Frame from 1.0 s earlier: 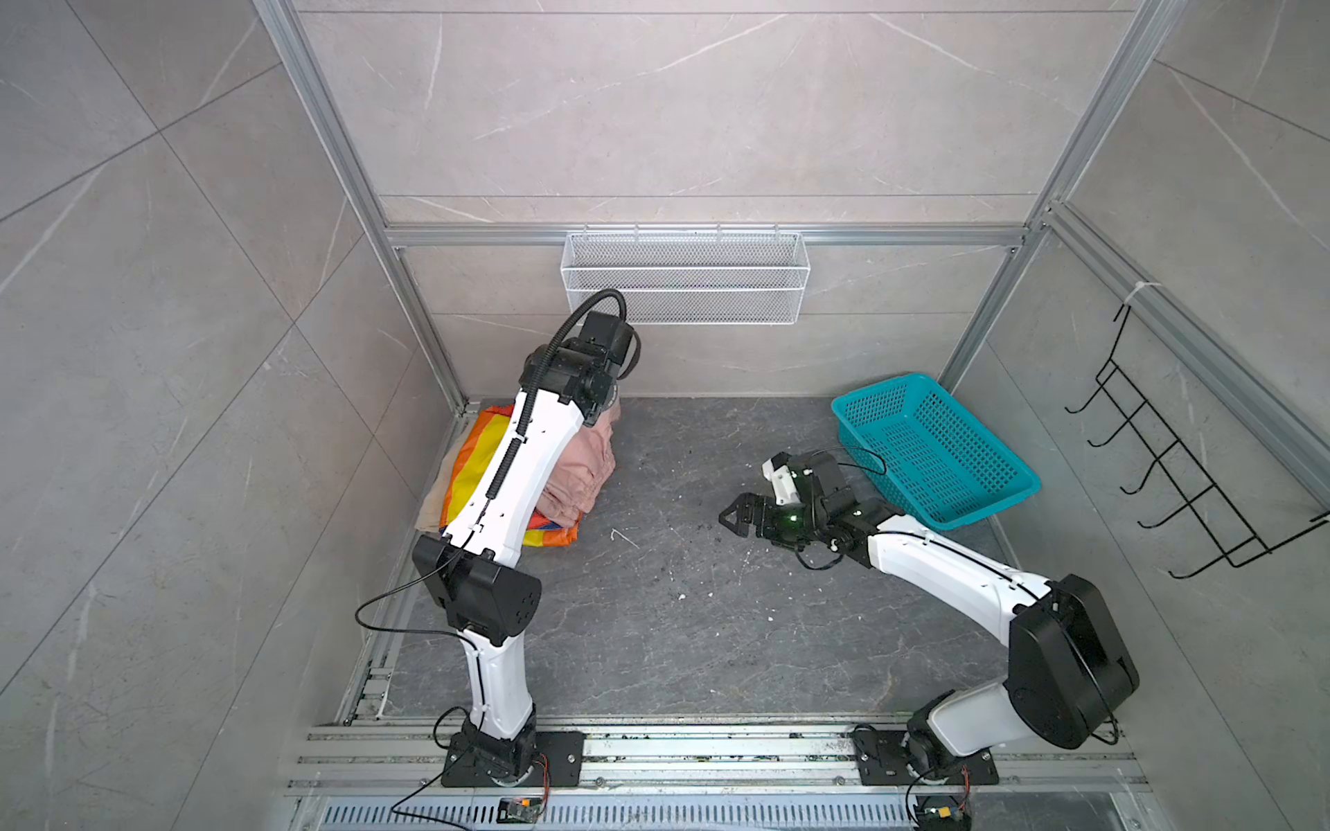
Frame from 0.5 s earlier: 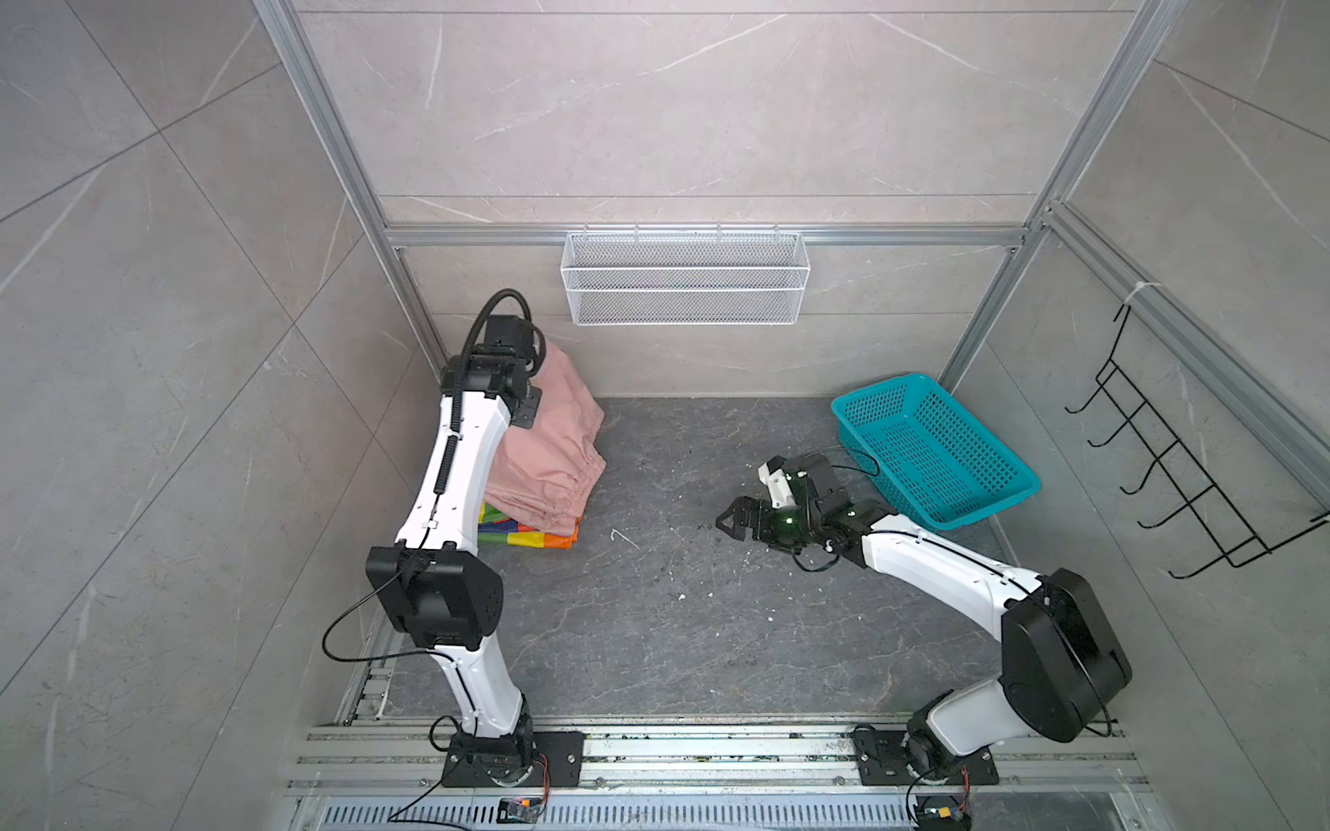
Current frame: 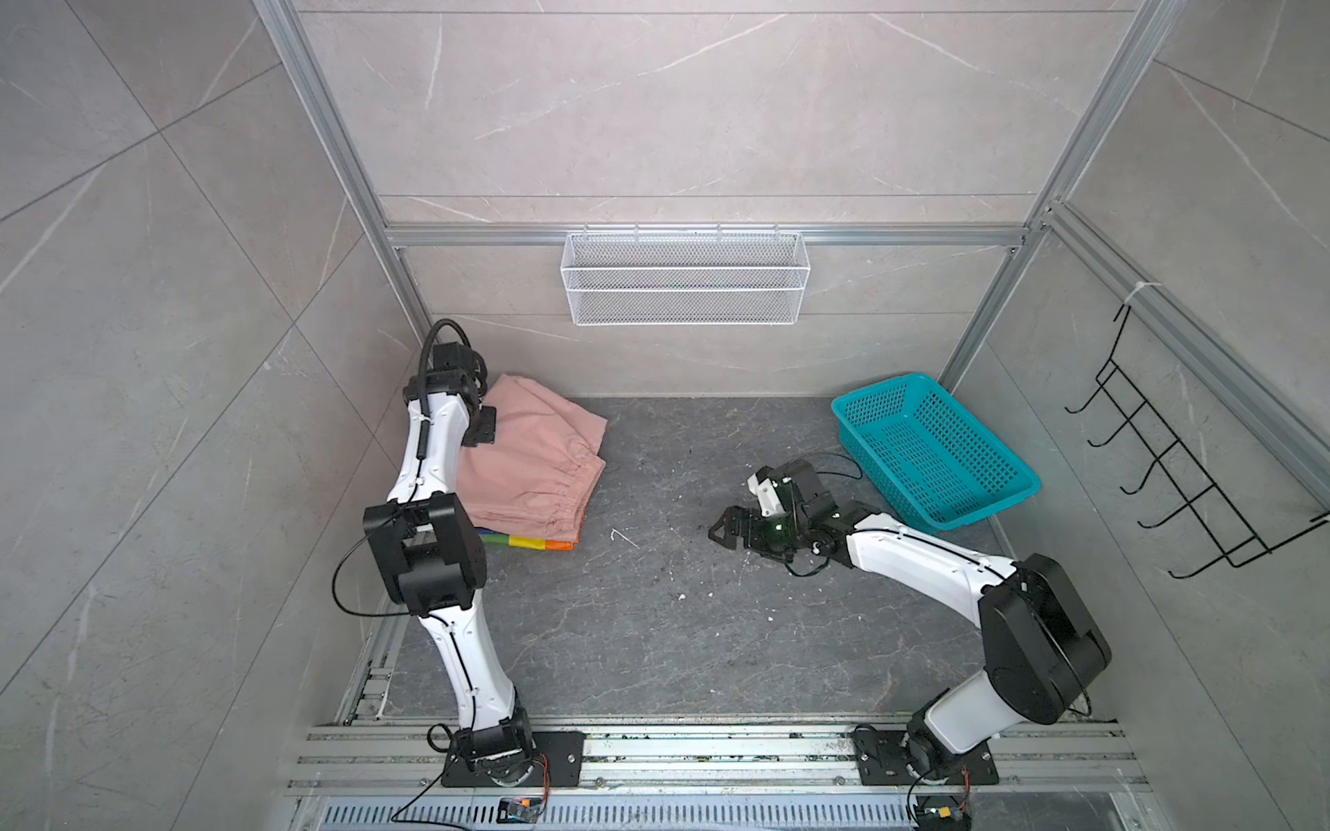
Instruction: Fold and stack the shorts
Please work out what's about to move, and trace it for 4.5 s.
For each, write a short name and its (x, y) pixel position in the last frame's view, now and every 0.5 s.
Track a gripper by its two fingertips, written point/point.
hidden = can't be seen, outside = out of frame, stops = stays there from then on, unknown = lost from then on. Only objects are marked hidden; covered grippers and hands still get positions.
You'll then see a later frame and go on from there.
robot's left gripper: (467, 438)/(467, 438) (435, 452)/(474, 449) (455, 412)/(509, 400) (494, 464)/(549, 457) (479, 526)/(530, 513) (486, 530)/(536, 518) stops
robot's right gripper: (710, 535)/(749, 546) (708, 536)/(747, 548) (731, 505)/(775, 512) (877, 470)/(938, 489) (891, 517)/(945, 533) (881, 508)/(935, 528) (861, 506)/(917, 519) (859, 505)/(913, 515) stops

